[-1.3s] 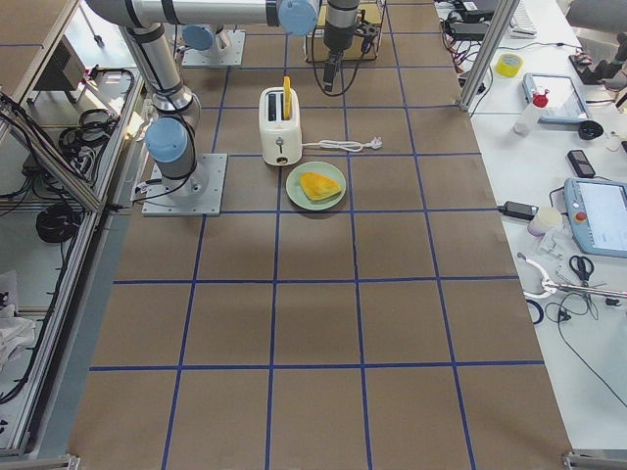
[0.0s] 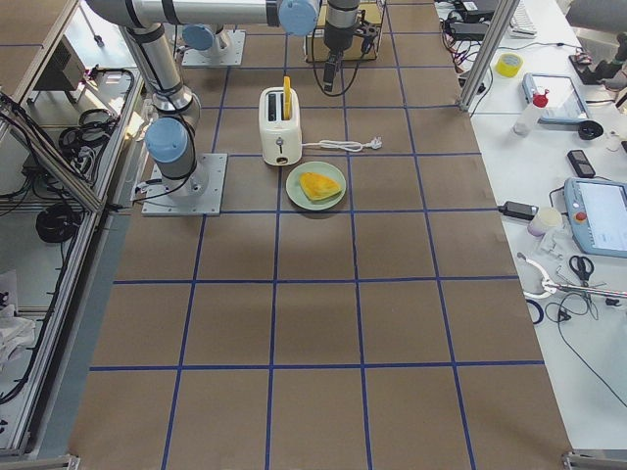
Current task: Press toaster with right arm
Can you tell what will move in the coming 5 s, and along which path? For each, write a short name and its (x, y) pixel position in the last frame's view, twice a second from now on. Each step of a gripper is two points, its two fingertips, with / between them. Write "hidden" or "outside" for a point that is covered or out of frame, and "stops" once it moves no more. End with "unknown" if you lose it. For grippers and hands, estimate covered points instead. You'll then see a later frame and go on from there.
robot's right gripper: (335, 73)/(329, 91) (336, 73)/(329, 91) (336, 73)/(330, 92) (337, 77)/(332, 92) (338, 90)/(338, 91) (335, 110)/(335, 110) (321, 135)/(321, 135) (301, 147)/(301, 147) (286, 142)/(286, 142) (275, 134)/(275, 134) (273, 136)/(273, 136)

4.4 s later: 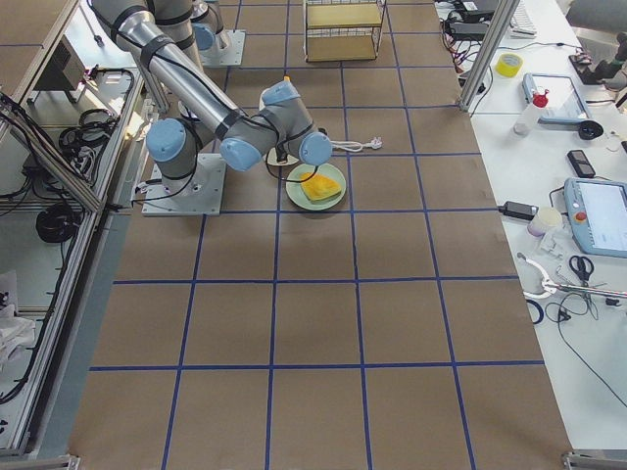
robot's right gripper: (276, 134)/(276, 134) (273, 135)/(273, 136) (275, 141)/(275, 142) (275, 146)/(275, 146) (276, 150)/(276, 150) (277, 152)/(277, 152) (281, 149)/(281, 149) (299, 145)/(296, 153) (320, 123)/(309, 148) (338, 94)/(330, 116) (338, 73)/(332, 91)

